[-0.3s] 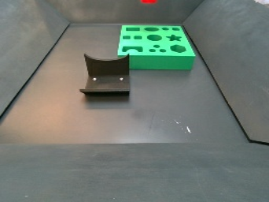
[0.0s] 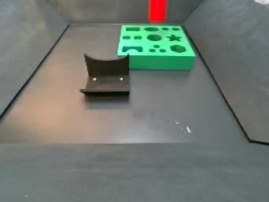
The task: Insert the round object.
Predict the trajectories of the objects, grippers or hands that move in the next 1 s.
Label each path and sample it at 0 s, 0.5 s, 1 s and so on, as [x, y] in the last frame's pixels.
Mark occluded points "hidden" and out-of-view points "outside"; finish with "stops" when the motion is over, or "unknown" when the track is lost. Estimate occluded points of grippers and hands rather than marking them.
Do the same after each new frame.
red cylinder peg: [158, 11] [162, 17] [156, 19]

